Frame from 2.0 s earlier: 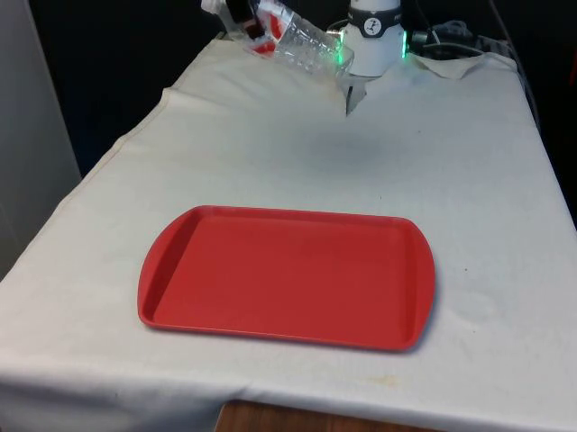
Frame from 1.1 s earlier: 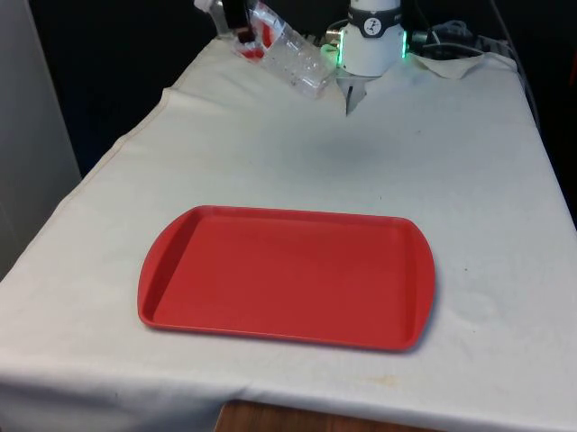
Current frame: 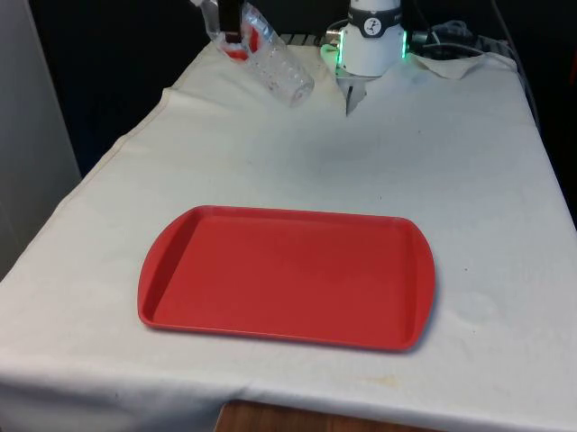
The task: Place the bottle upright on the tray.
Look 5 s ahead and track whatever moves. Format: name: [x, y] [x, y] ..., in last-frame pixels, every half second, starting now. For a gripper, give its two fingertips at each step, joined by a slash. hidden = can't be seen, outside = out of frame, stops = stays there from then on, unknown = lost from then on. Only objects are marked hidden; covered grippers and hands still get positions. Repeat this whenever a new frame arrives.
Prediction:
clear plastic bottle: [258, 48] [257, 49] [255, 50] [248, 51] [242, 54] [237, 57] [232, 61] [228, 67] [223, 74] [220, 82] [217, 90]
black two-finger gripper: [234, 43]/[237, 31] [233, 44]/[236, 31] [230, 44]/[233, 32] [224, 46]/[225, 34] [220, 47]/[221, 36] [216, 49]/[216, 37] [213, 52]/[211, 40] [211, 58]/[207, 47] [208, 65]/[203, 53] [207, 73]/[200, 62] [206, 83]/[197, 71]

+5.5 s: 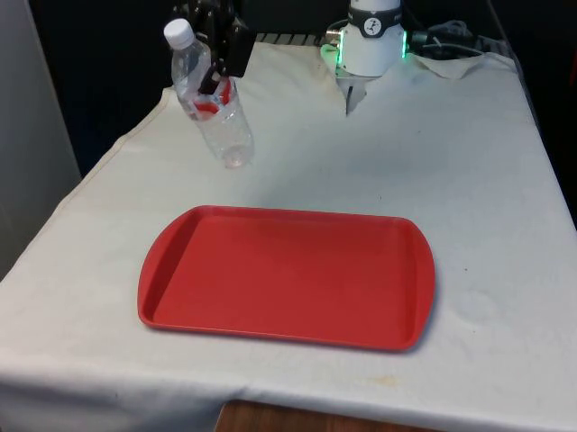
clear plastic bottle: [214, 99] [208, 105] [204, 111] [201, 119] [202, 131] [209, 149] [217, 158] [228, 164] [245, 176] [259, 188] [263, 193]
black two-finger gripper: [206, 93]/[195, 81] [202, 98]/[189, 87] [199, 103]/[185, 91] [199, 110]/[182, 99] [202, 121]/[183, 110] [213, 137]/[191, 128] [222, 144]/[199, 135] [232, 149]/[209, 140] [247, 162]/[225, 153] [261, 175]/[239, 166] [265, 180]/[242, 171]

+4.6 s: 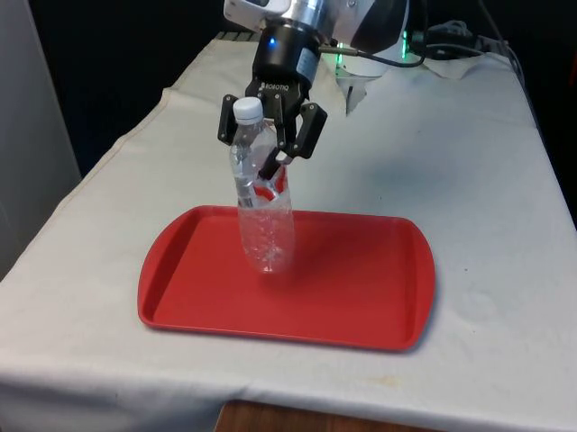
clear plastic bottle: [262, 191] [263, 193] [263, 199] [263, 209] [264, 212] [264, 215] [264, 218] stops
black two-finger gripper: [264, 177]/[242, 168] [265, 181]/[242, 172] [265, 187]/[243, 178] [265, 196]/[243, 187] [265, 200]/[243, 191] [266, 203]/[243, 194] [266, 206]/[244, 197] [267, 206]/[244, 196] [268, 207]/[243, 197] [269, 209]/[242, 198] [282, 209]/[232, 195]

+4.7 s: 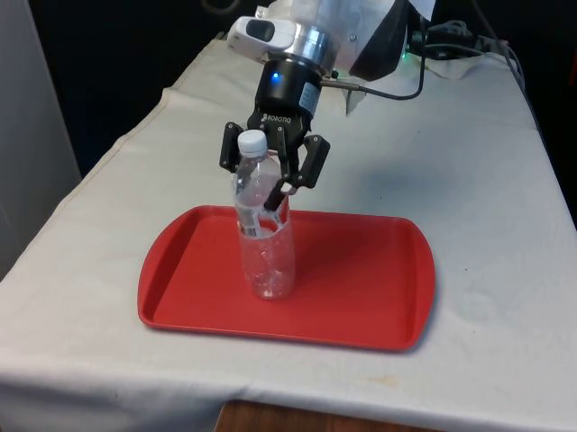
black two-finger gripper: [270, 210]/[242, 198] [290, 209]/[226, 193] [297, 206]/[232, 191] [304, 203]/[238, 189] [310, 179]/[243, 166] [316, 155]/[249, 142] [313, 121]/[243, 114] [313, 90]/[240, 84] [315, 62]/[240, 57] [318, 41]/[241, 37] [319, 26]/[243, 21]

